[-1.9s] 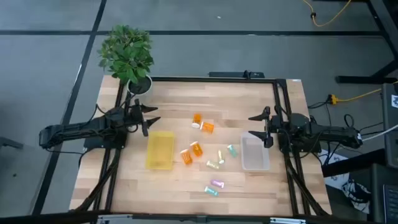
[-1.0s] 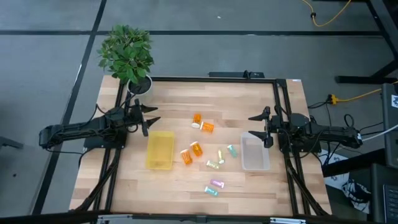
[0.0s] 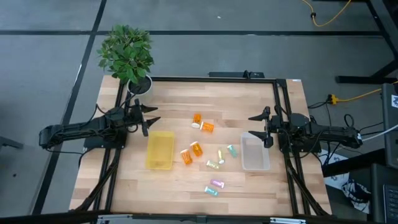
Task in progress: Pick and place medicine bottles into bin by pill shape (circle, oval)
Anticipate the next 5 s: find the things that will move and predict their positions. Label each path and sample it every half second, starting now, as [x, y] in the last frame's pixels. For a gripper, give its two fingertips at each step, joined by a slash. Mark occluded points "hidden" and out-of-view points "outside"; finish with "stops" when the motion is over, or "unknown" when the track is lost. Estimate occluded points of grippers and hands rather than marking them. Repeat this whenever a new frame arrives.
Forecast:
robot's left gripper: [158, 109]/[161, 117] [158, 109]/[161, 117] [157, 108]/[161, 116] [154, 98]/[158, 106] [151, 95]/[155, 102] [150, 91]/[154, 97] [160, 101]/[163, 108] [165, 108]/[166, 117] [168, 114]/[169, 123] [168, 122]/[169, 129] [170, 120]/[171, 128]
robot's right gripper: [248, 132]/[248, 119] [249, 131]/[248, 119] [249, 129]/[248, 119] [254, 118]/[254, 108] [255, 106]/[259, 97] [250, 96]/[258, 86] [233, 108]/[237, 98] [217, 112]/[220, 103] [215, 107]/[217, 97] [215, 112]/[217, 103] [215, 112]/[217, 103]

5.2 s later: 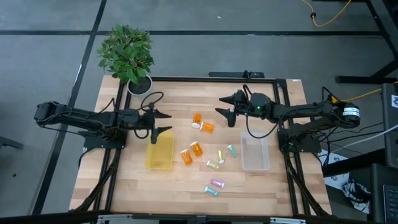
robot's left gripper: [171, 117]/[173, 126] [172, 122]/[173, 130] [175, 128]/[174, 137] [173, 127]/[173, 136] [171, 128]/[171, 136] stops
robot's right gripper: [215, 109]/[219, 100] [215, 109]/[219, 101] [211, 116]/[215, 106] [219, 134]/[222, 123] [223, 139]/[228, 130] [224, 145]/[229, 136] [229, 151]/[233, 140] [231, 153]/[235, 142] [229, 155]/[233, 144] [230, 153]/[232, 146] [224, 151]/[225, 147]

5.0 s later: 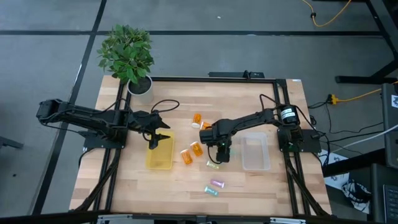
teal medicine bottle: [231, 151] hidden hidden hidden hidden [252, 145] stops
robot's right gripper: [224, 151]/[225, 147] [224, 150]/[224, 145] [237, 145]/[237, 140] [248, 142]/[249, 138] [245, 142]/[247, 137] [244, 141]/[248, 133] [227, 143]/[230, 134] [221, 157]/[223, 149] [220, 156]/[223, 150] [218, 156]/[222, 150] [216, 154]/[220, 148]

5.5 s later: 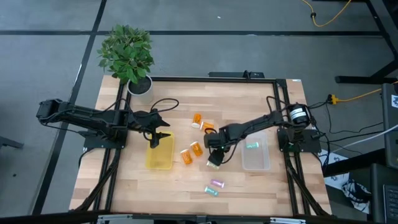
robot's right gripper: [217, 156]/[221, 150] [214, 148]/[218, 142] [218, 151]/[223, 146] [219, 154]/[225, 149] [219, 158]/[225, 153] [218, 157]/[223, 152] [213, 157]/[217, 151] [219, 156]/[224, 151] [220, 155]/[222, 152] [214, 150]/[216, 146] [231, 143]/[232, 139]

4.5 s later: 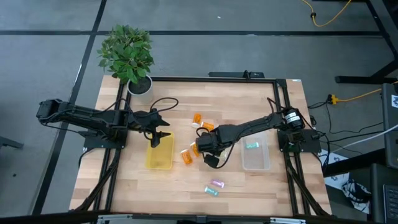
yellow medicine bottle: [222, 152] hidden hidden hidden hidden hidden hidden [251, 152] hidden hidden [251, 152]
robot's right gripper: [214, 150]/[216, 146] [231, 143]/[232, 139] [247, 146]/[249, 142] [251, 148]/[254, 144] [247, 150]/[249, 146] [247, 149]/[251, 144] [243, 144]/[247, 139] [215, 159]/[217, 153] [214, 166]/[215, 159] [214, 169]/[214, 162] [215, 164]/[215, 157]

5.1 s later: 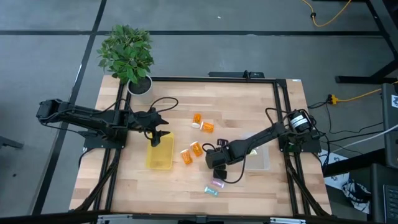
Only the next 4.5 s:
robot's right gripper: [215, 164]/[215, 158] [220, 157]/[221, 153] [238, 143]/[241, 140] [253, 147]/[257, 144] [253, 147]/[259, 142] [227, 171]/[230, 164] [221, 176]/[222, 169] [215, 179]/[216, 171] [211, 177]/[211, 169] [214, 177]/[215, 170]

